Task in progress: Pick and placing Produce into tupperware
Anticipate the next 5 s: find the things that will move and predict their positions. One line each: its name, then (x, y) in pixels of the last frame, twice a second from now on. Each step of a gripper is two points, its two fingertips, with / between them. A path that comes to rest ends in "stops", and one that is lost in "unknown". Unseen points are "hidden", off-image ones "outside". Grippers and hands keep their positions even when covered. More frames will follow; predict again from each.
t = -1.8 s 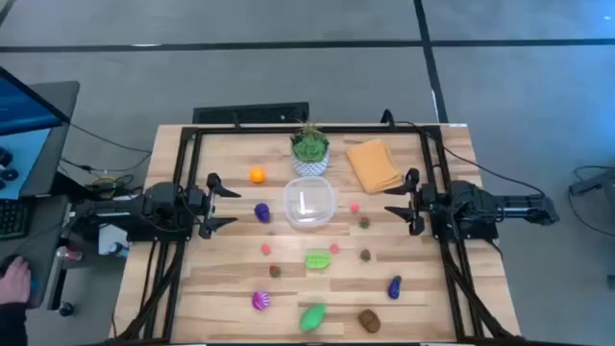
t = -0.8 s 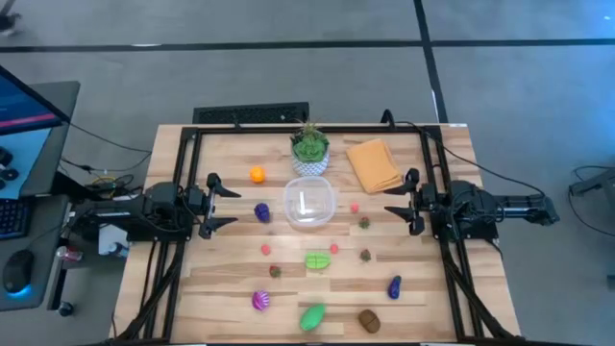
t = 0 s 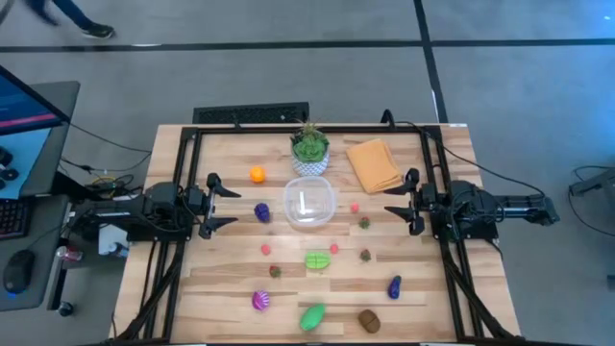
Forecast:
robot's left gripper: (241, 197)/(238, 218) (241, 197)/(238, 218) (241, 190)/(240, 211) (239, 184)/(238, 190) (235, 174)/(238, 184) (228, 165)/(233, 172) (235, 175)/(238, 183) (239, 182)/(239, 190) stops
robot's right gripper: (384, 208)/(384, 191) (384, 208)/(384, 191) (384, 208)/(384, 191) (384, 208)/(384, 191) (389, 200)/(384, 193) (387, 192)/(384, 187) (383, 196)/(382, 191) (395, 191)/(387, 184) (379, 202)/(373, 191) (367, 194)/(364, 182) (368, 194)/(364, 182)

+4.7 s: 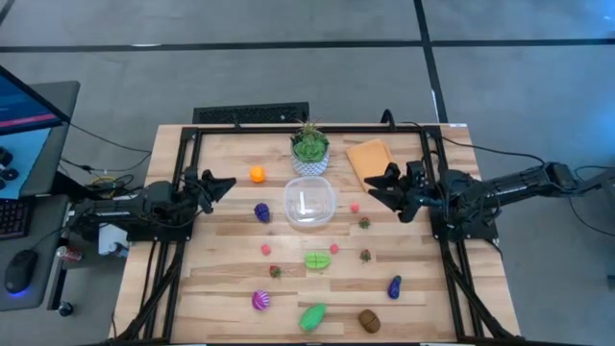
robot's left gripper: (236, 179)/(236, 181) (242, 188)/(243, 195) (238, 171)/(244, 183) (247, 156)/(252, 169) (245, 148)/(255, 154) (243, 158)/(258, 166) (252, 158)/(268, 165) (252, 165)/(268, 173) (250, 166)/(266, 174) (249, 174)/(264, 181) (253, 171)/(268, 179)
robot's right gripper: (369, 191)/(365, 179) (366, 195)/(363, 183) (364, 197)/(361, 185) (363, 201)/(361, 190) (363, 206)/(361, 195) stops

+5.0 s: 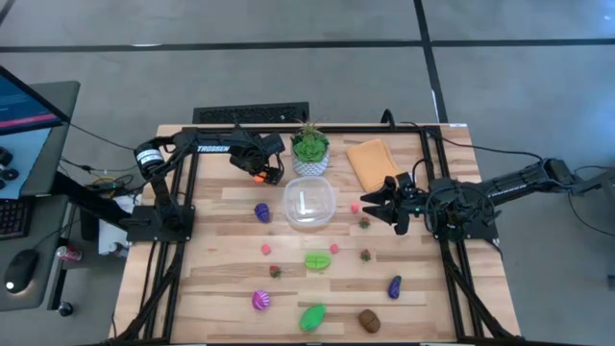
orange toy fruit: (259, 174) (259, 174) (259, 175) (259, 173) (260, 170) (275, 177) (297, 190) stops
robot's left gripper: (253, 171)/(268, 179) (254, 171)/(266, 177) (254, 172)/(266, 179) (254, 173)/(265, 179) (256, 165)/(267, 172) (278, 178)/(285, 190) (296, 185)/(302, 199) stops

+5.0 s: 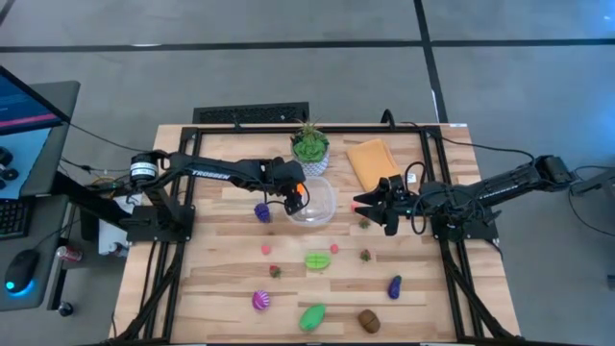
robot's left gripper: (294, 182)/(300, 195) (295, 183)/(300, 196) (294, 185)/(300, 198) (296, 186)/(302, 199) (297, 187)/(302, 200) (296, 187)/(302, 201) (299, 184)/(306, 200) (300, 177)/(305, 196) (277, 170)/(285, 190) (251, 178)/(261, 195) (246, 184)/(257, 201)

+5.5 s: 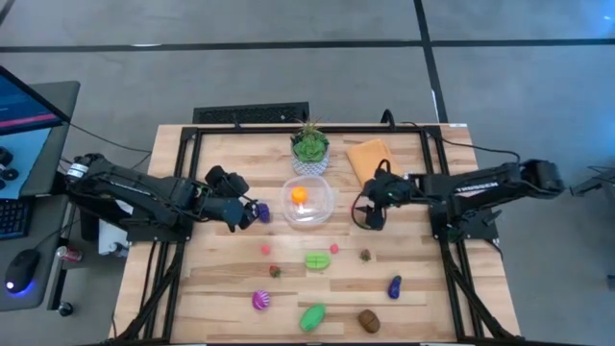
small pink berry: (355, 208) (355, 208) (355, 208) (355, 208) (355, 208) (355, 207) (353, 206) (346, 201) (334, 193) (323, 189) (318, 191)
robot's right gripper: (356, 209)/(359, 195) (358, 211)/(359, 197) (357, 213)/(357, 200) (353, 212)/(355, 200) (353, 213)/(355, 201) (354, 211)/(355, 202) (353, 211)/(354, 204) (345, 207)/(346, 200) (336, 200)/(337, 193) (323, 195)/(324, 187) (314, 196)/(316, 189)

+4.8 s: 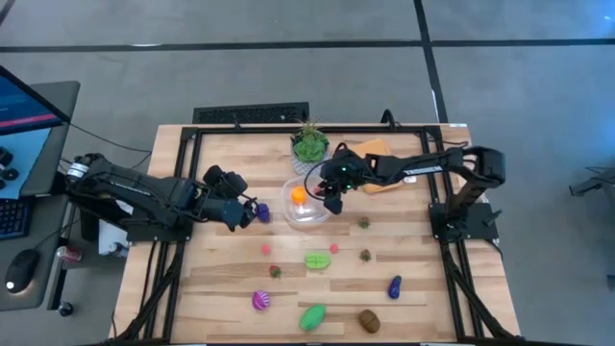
small pink berry: (318, 190) (317, 192) (321, 200) (323, 206) stops
robot's left gripper: (243, 182)/(256, 197) (243, 182)/(256, 198) (243, 182)/(256, 198) (244, 184)/(256, 200) (246, 195)/(254, 214) (241, 220)/(247, 238) (245, 217)/(251, 235) (255, 234)/(256, 254) (264, 242)/(264, 261) (265, 241)/(266, 255) (267, 240)/(268, 250)
robot's right gripper: (316, 195)/(317, 188) (315, 196)/(317, 189) (314, 196)/(317, 187) (317, 200)/(320, 190) (338, 217)/(338, 205) (352, 229)/(352, 218) (372, 223)/(373, 214) stops

